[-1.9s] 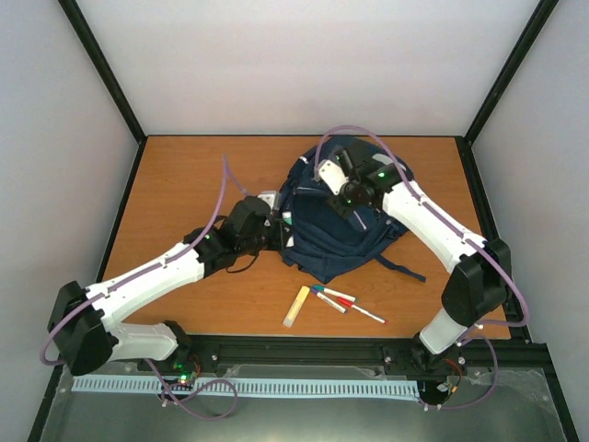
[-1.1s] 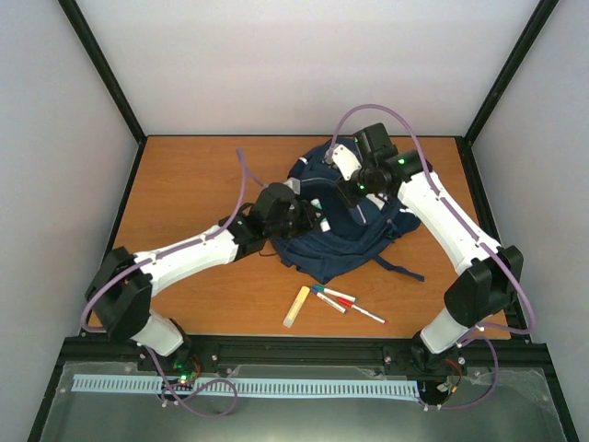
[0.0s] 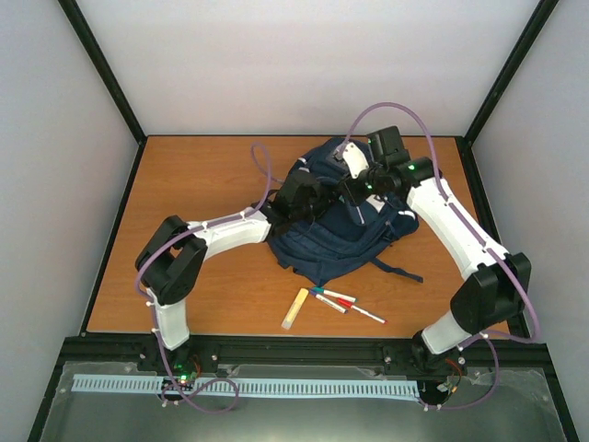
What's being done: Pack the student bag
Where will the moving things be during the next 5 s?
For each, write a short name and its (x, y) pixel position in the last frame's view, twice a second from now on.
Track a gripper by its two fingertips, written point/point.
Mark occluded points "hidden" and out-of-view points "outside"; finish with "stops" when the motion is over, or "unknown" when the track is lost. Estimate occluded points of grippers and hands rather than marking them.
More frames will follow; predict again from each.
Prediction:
yellow highlighter: (295, 308) (294, 310) (294, 310) (294, 310) (294, 310) (294, 310) (293, 310) (292, 309) (293, 304) (303, 287) (320, 248)
robot's left gripper: (330, 202)/(340, 192) (313, 217)/(330, 208) (259, 244)/(291, 248) (241, 242)/(274, 252) (266, 284)/(288, 296) (283, 302)/(303, 317) (282, 305)/(298, 317) (284, 306)/(295, 315) (285, 309)/(292, 315) (297, 294)/(304, 300) (316, 246)/(324, 247)
robot's right gripper: (337, 188)/(338, 188) (341, 194)/(341, 193) (344, 199)/(345, 198) stops

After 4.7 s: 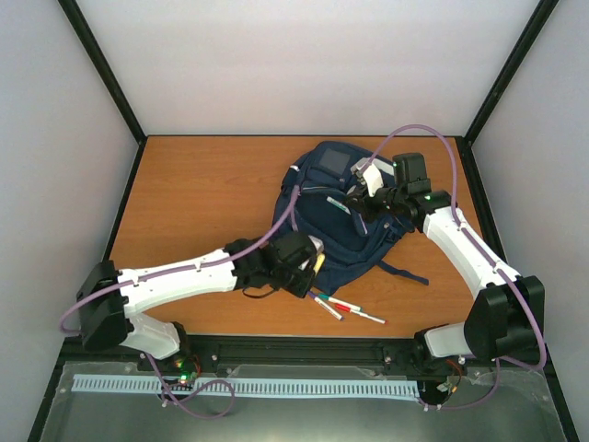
yellow highlighter: (313, 273) (324, 231) (328, 222) (340, 219) (346, 218) stops
purple-capped marker: (325, 306) (325, 306) (325, 306) (325, 306) (325, 306) hidden hidden hidden (318, 317) stops
robot's left gripper: (305, 278)/(313, 282) (322, 235)/(329, 234) (327, 227)/(334, 222) (330, 221)/(340, 210) (337, 222)/(351, 216) (333, 273)/(347, 285) (342, 308)/(347, 326) (353, 302)/(358, 319) (352, 305)/(355, 315) (323, 301)/(327, 311) (319, 297)/(327, 313)

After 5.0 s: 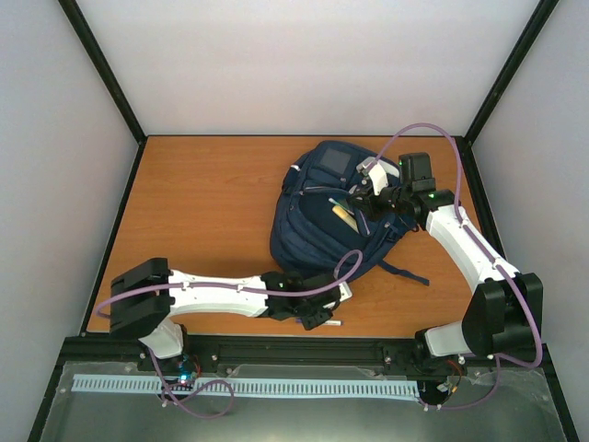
purple-capped marker: (318, 321) hidden hidden hidden hidden (319, 325) (326, 291) (321, 251) (319, 233) (321, 228) (318, 213)
robot's left gripper: (320, 298)/(327, 314) (315, 319)/(319, 331) (318, 319)/(321, 330) (326, 316)/(329, 327) (331, 323)/(333, 330) (329, 323)/(330, 328) (333, 283)/(336, 287) (323, 237)/(326, 239) (314, 222)/(317, 220) (312, 219)/(314, 215) (312, 209)/(315, 203)

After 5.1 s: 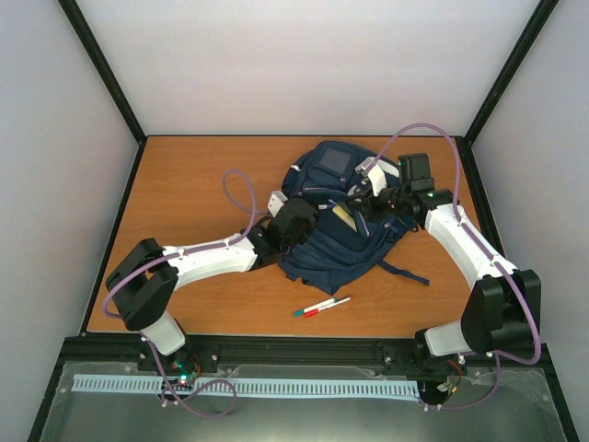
green-capped marker: (314, 308) (314, 308) (314, 308) (314, 308) (314, 308) hidden hidden hidden hidden (288, 309) (290, 309)
robot's left gripper: (312, 209)/(314, 204) (308, 207)/(315, 196) (304, 223)/(320, 218) (284, 259)/(299, 264) (301, 287)/(312, 299) (310, 296)/(319, 309) (313, 295)/(320, 306) (309, 296)/(313, 304) (293, 304)/(295, 307) (283, 306)/(288, 313) (287, 310)/(289, 313)

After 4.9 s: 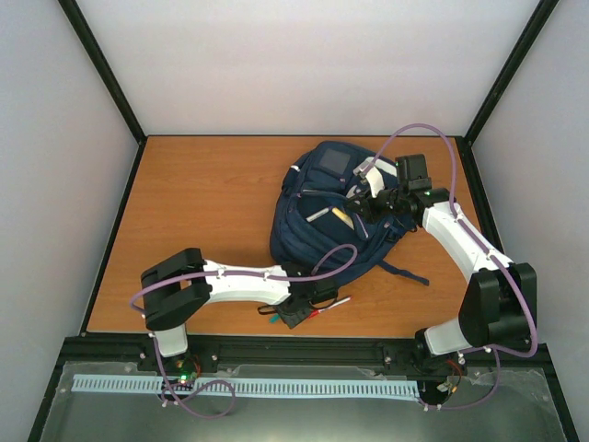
green-capped marker: (289, 310) (294, 307) (327, 258) (332, 237) (332, 227) (332, 218) (342, 224) stops
robot's left gripper: (286, 309)/(289, 313) (291, 306)/(293, 309) (323, 261)/(327, 263) (330, 238)/(334, 237) (328, 218)/(332, 216) (325, 215)/(330, 211) (331, 215)/(338, 211) (336, 223)/(344, 222) (326, 267)/(333, 272) (316, 289)/(322, 296) (320, 308)/(326, 318)

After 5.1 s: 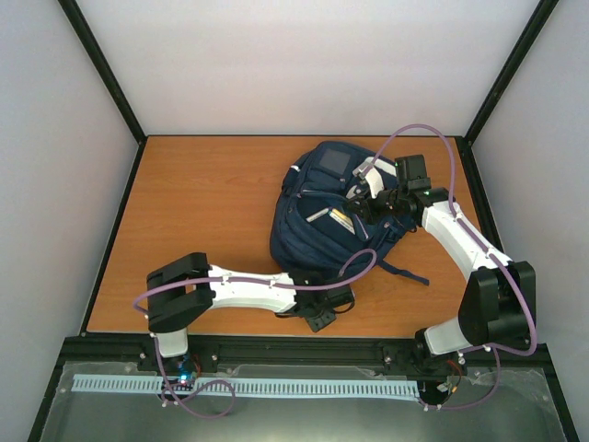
red-capped marker: hidden hidden (300, 321) (298, 321) (297, 320) (308, 299) (316, 256) (324, 235) (333, 230) (332, 223) (340, 219)
robot's left gripper: (318, 307)/(323, 317) (316, 309)/(318, 312) (290, 321)/(291, 324) (292, 317)/(297, 325) (296, 320)/(298, 323) (316, 303)/(318, 306) (314, 249)/(317, 251) (327, 233)/(329, 233) (330, 226)/(333, 224) (328, 218)/(331, 216) (332, 217)/(338, 212)

